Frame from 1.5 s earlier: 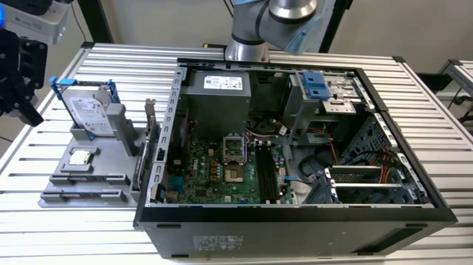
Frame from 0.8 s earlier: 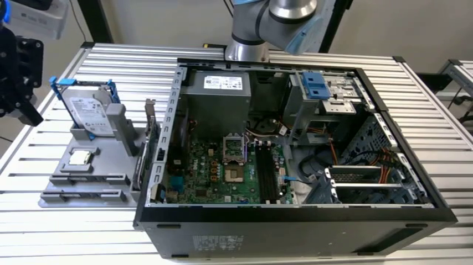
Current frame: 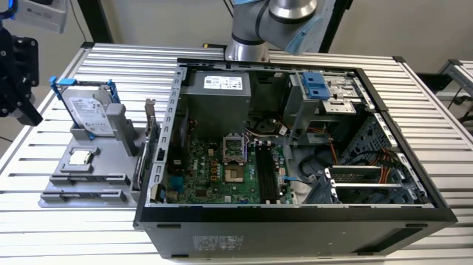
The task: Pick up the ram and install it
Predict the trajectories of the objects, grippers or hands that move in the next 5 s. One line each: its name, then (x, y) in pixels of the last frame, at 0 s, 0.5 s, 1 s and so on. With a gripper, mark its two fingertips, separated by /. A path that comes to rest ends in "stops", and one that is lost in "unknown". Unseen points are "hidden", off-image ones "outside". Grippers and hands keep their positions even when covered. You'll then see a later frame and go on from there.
gripper: (34, 120)/(34, 120) (34, 120)/(34, 120) (33, 121)/(33, 121) (33, 121)/(33, 121) (33, 121)/(33, 121) (33, 121)/(33, 121) (33, 121)/(33, 121) (38, 92)/(16, 140) stops

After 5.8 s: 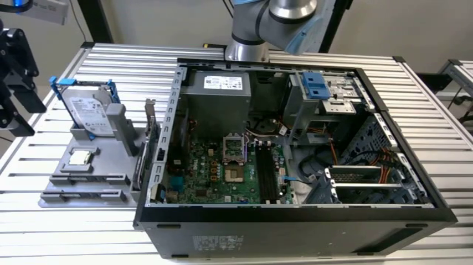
gripper: (40, 93)/(15, 141) (42, 94)/(14, 142) (42, 95)/(14, 143) (42, 95)/(15, 143) (43, 96)/(15, 144) (43, 96)/(16, 144) (44, 97)/(17, 145) (44, 98)/(18, 146) stops

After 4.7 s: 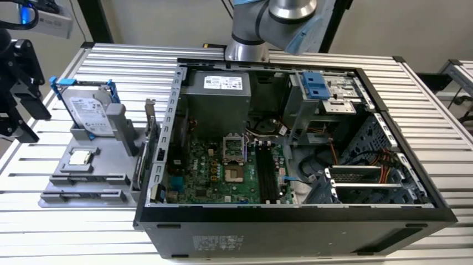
gripper: (45, 100)/(19, 148) (46, 101)/(20, 148) (47, 102)/(21, 149) (47, 102)/(21, 150) (48, 103)/(22, 151) (48, 104)/(23, 151) (48, 105)/(23, 152) (49, 105)/(24, 153) stops

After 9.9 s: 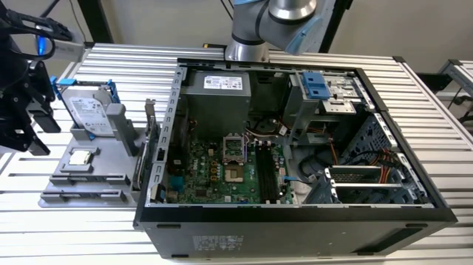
gripper: (55, 115)/(32, 161) (56, 115)/(33, 162) (57, 117)/(34, 163) (57, 117)/(35, 164) (58, 118)/(35, 165) (58, 119)/(36, 166) (59, 120)/(37, 167) (60, 121)/(38, 167) stops

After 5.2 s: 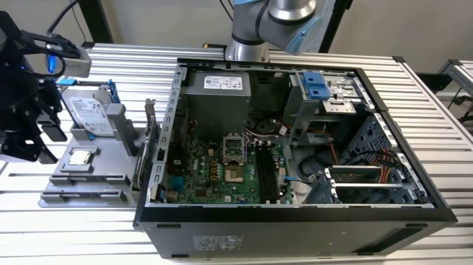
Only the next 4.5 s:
gripper: (62, 124)/(41, 170) (62, 125)/(41, 171) (62, 126)/(42, 171) (63, 126)/(42, 172) (63, 126)/(43, 172) (64, 127)/(43, 173) (64, 128)/(44, 174) (66, 130)/(45, 175) stops

